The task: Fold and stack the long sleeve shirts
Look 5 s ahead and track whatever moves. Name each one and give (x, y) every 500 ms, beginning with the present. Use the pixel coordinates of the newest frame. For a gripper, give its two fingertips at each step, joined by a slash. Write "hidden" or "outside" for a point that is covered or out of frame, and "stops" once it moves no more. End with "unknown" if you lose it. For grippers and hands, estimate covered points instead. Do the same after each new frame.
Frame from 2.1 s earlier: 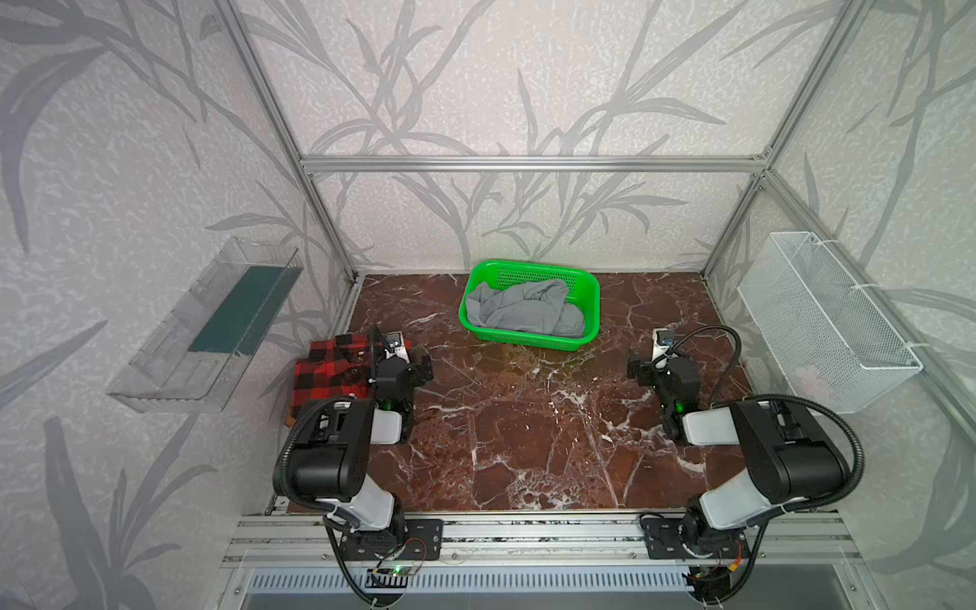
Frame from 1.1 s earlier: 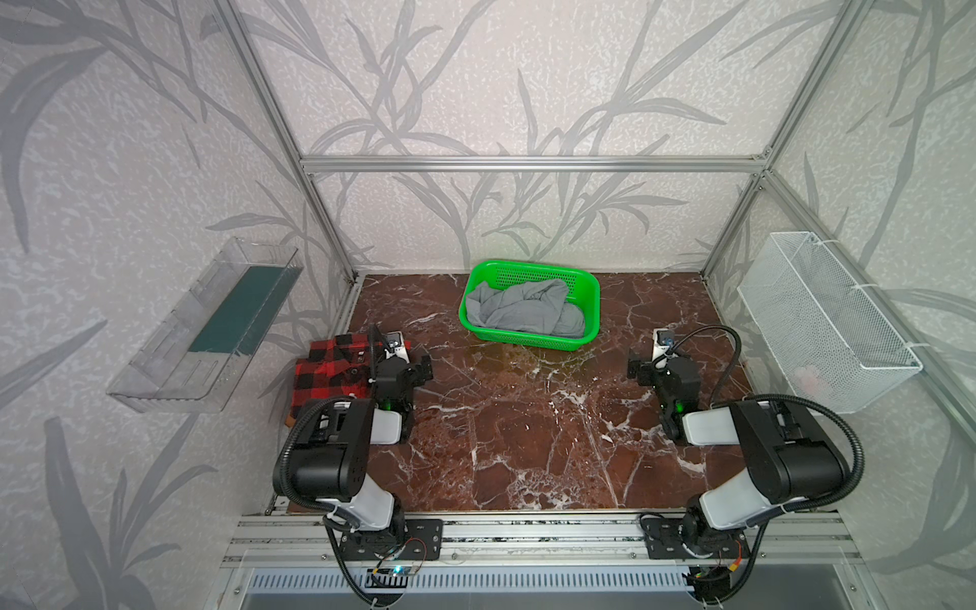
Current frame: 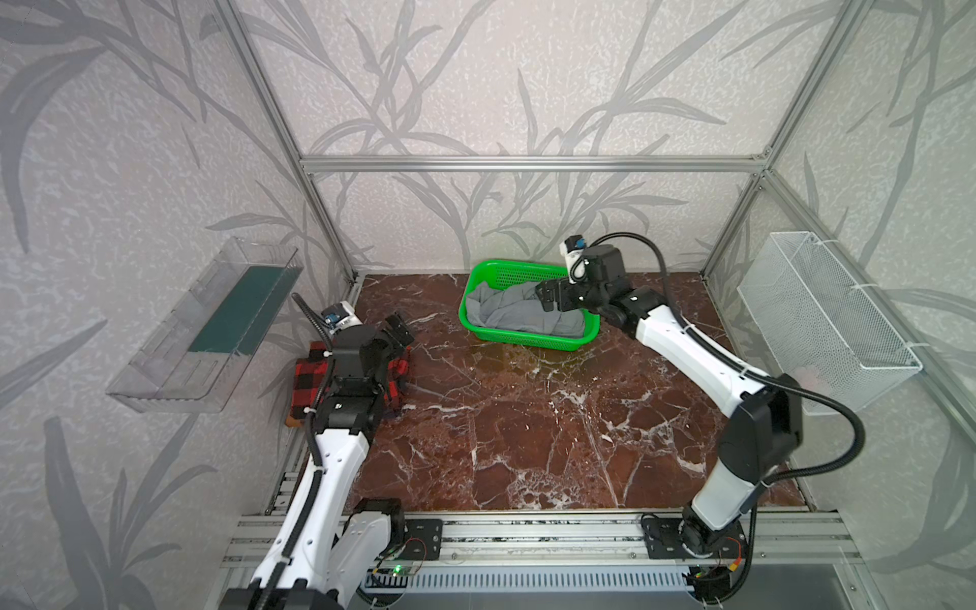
grey long sleeve shirt: (525, 308) (525, 308) (521, 305) (514, 299) (524, 301) (518, 378) (509, 419) (508, 410) stops
green plastic basket: (529, 303) (529, 303) (529, 303) (529, 303) (529, 303) (529, 303) (529, 303) (529, 303) (543, 299) (595, 298) (629, 302)
robot's left gripper: (361, 335)/(396, 312) (375, 357)/(413, 339) (385, 360)/(423, 343) (393, 356)/(430, 343) (401, 324)/(442, 329) (417, 333)/(456, 355) (424, 349)/(462, 363) (431, 355)/(467, 363) (430, 359)/(467, 366) stops
robot's right gripper: (538, 284)/(571, 278) (519, 314)/(548, 307) (535, 323)/(541, 322) (526, 275)/(526, 274) (519, 207)/(519, 206) (499, 313)/(500, 313) (516, 335)/(539, 332) (582, 308)/(605, 315) (602, 319)/(606, 321) (648, 333)/(651, 336) (698, 361)/(700, 364)

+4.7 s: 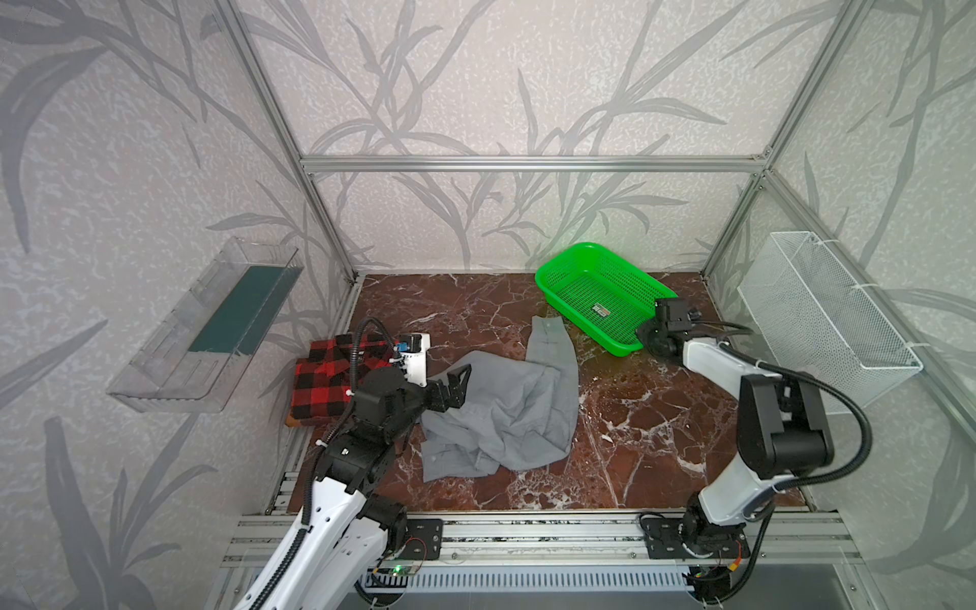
grey long sleeve shirt: (508, 409) (508, 409) (508, 409) (508, 409) (508, 409) (508, 409) (503, 409) (503, 407) (503, 406) (513, 396) (529, 381)
green plastic basket: (607, 297) (644, 306) (676, 313) (687, 317) (698, 320) stops
robot's left gripper: (434, 361)/(471, 368) (432, 363)/(469, 369) (431, 364)/(468, 370) (431, 364)/(468, 371) (430, 364)/(468, 371) (417, 362)/(457, 364) (370, 373)/(413, 358) (325, 396)/(366, 365) (305, 410)/(345, 373) (303, 412)/(343, 374) (344, 381)/(387, 360)
robot's right gripper: (651, 334)/(654, 337) (691, 361)/(693, 365) (693, 360)/(693, 364) (704, 365)/(704, 369) (717, 352)/(718, 379) (684, 350)/(695, 383) (562, 369)/(592, 377) (433, 468)/(457, 431) (439, 486)/(457, 452) (455, 449)/(455, 449) (509, 343)/(509, 343)

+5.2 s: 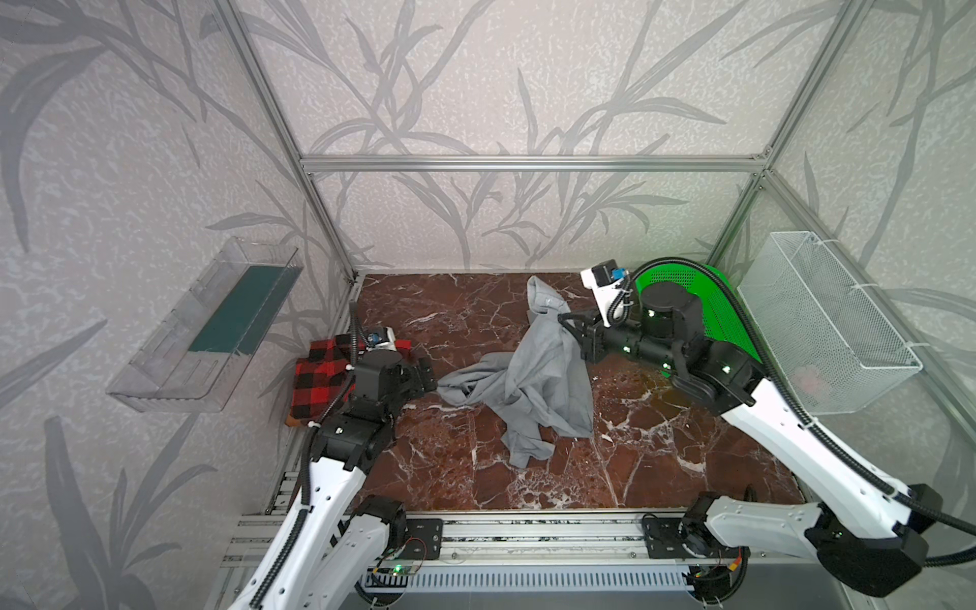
grey long sleeve shirt: (535, 375) (598, 320) (647, 355) (646, 355) (644, 356) (644, 361) (606, 377) (536, 396) (514, 401) stops
robot's left gripper: (385, 369)/(426, 359) (441, 362)/(478, 368) (531, 389)/(559, 421) (572, 421)/(595, 463) (567, 423)/(591, 460) (567, 432)/(575, 443) (520, 383)/(520, 383) (453, 352)/(453, 352) stops
robot's right gripper: (547, 312)/(547, 312) (673, 192)/(673, 192) (709, 182)/(709, 182) (703, 189)/(704, 189) (700, 192)/(701, 192) (706, 194)/(706, 194) (657, 246)/(657, 246) (529, 350)/(535, 348) (539, 410)/(563, 401) (547, 483)/(569, 478) (539, 482)/(555, 480)

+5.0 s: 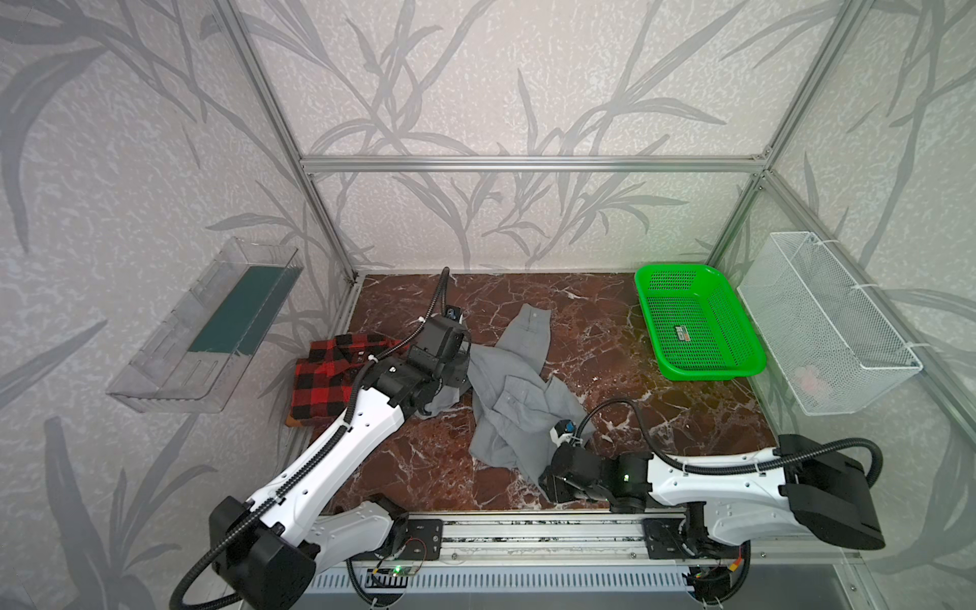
grey long sleeve shirt: (512, 401) (512, 401) (511, 392) (518, 331) (564, 244) (573, 279) (568, 361) (573, 396) stops
robot's left gripper: (451, 355)/(451, 355) (449, 355)/(449, 355) (446, 356)/(446, 356) (448, 249)/(448, 249) (485, 149)/(485, 149) (489, 250)/(489, 250) (512, 384)/(512, 384) (498, 446)/(514, 465) (442, 420)/(475, 433) (437, 439)/(468, 436) (443, 447)/(469, 436)
robot's right gripper: (539, 482)/(555, 480) (537, 493)/(553, 491) (551, 467)/(551, 467) (633, 262)/(633, 262) (645, 132)/(645, 132) (671, 199)/(671, 199) (683, 353)/(683, 353) (675, 406)/(691, 409) (644, 384)/(660, 386) (573, 395)/(588, 394) (567, 401)/(582, 402)

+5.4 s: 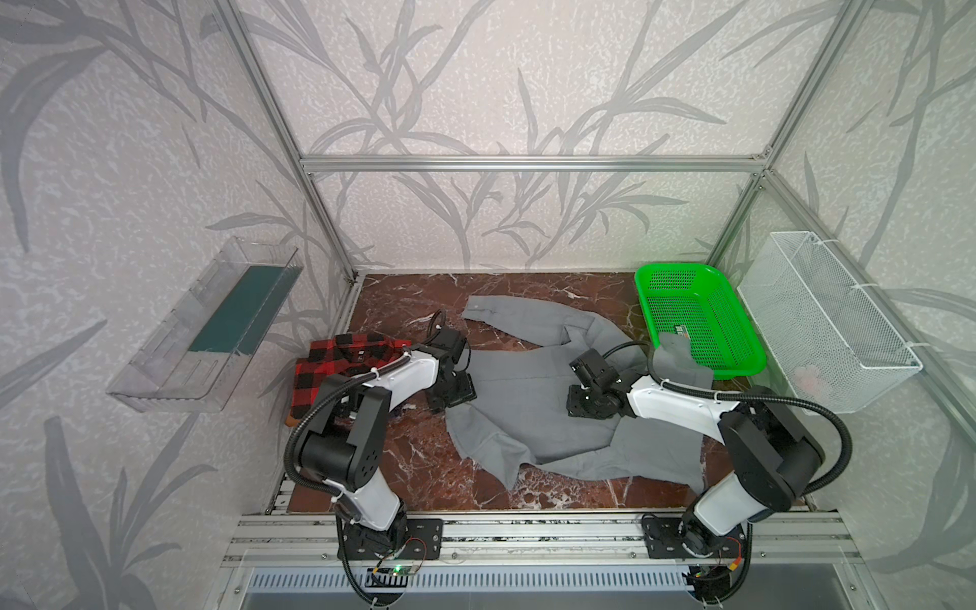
grey long sleeve shirt: (570, 401) (552, 372) (549, 348) (547, 348) (545, 349) (542, 354) (542, 359) (543, 359) (543, 360) (538, 360) (534, 359)
robot's left gripper: (447, 409)/(471, 399) (440, 352)/(461, 342) (444, 382)/(475, 374) (458, 403)/(490, 406) (457, 398)/(464, 400) (441, 393)/(456, 398) (424, 381)/(457, 389) (437, 395)/(468, 404) (440, 401)/(471, 410) (445, 424)/(476, 425) (436, 437)/(467, 432)
robot's right gripper: (568, 405)/(584, 407) (545, 372)/(558, 375) (541, 346)/(554, 351) (540, 356)/(552, 361) (545, 354)/(557, 359) (549, 357)/(562, 362) (584, 357)/(604, 362) (669, 364)/(688, 378) (665, 370)/(681, 383) (656, 353)/(656, 353) (630, 330)/(630, 330)

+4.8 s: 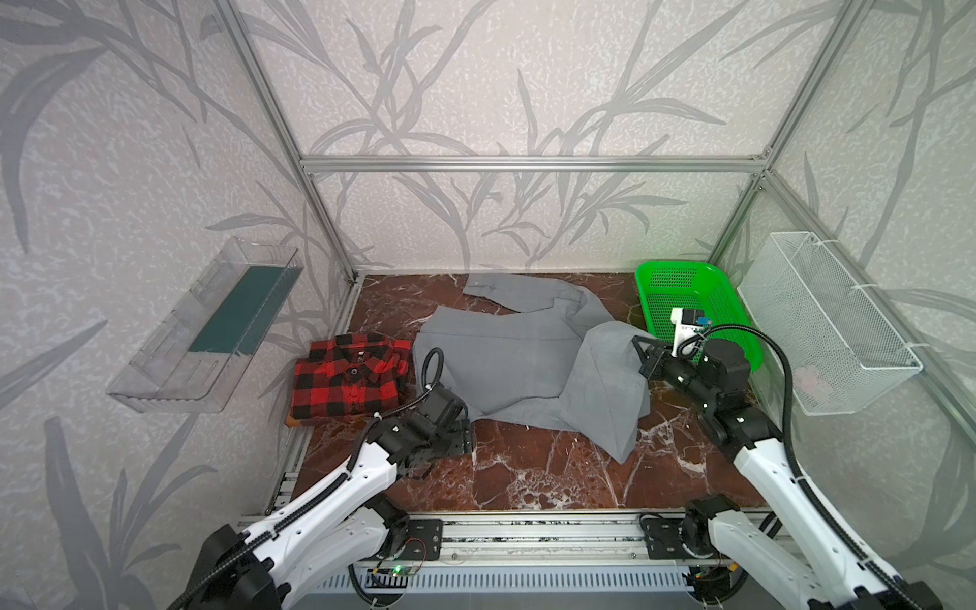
robot's left gripper: (440, 441)/(471, 435) (436, 435)/(468, 434) (434, 431)/(466, 432) (424, 444)/(455, 442) (426, 433)/(454, 423) (427, 454)/(442, 433) (432, 441)/(440, 423) (434, 441)/(444, 419) (438, 440)/(447, 423) (446, 433)/(447, 433) (428, 456)/(428, 456)
robot's right gripper: (633, 333)/(633, 333) (625, 332)/(625, 332) (632, 359)/(632, 359) (631, 376)/(631, 376) stops

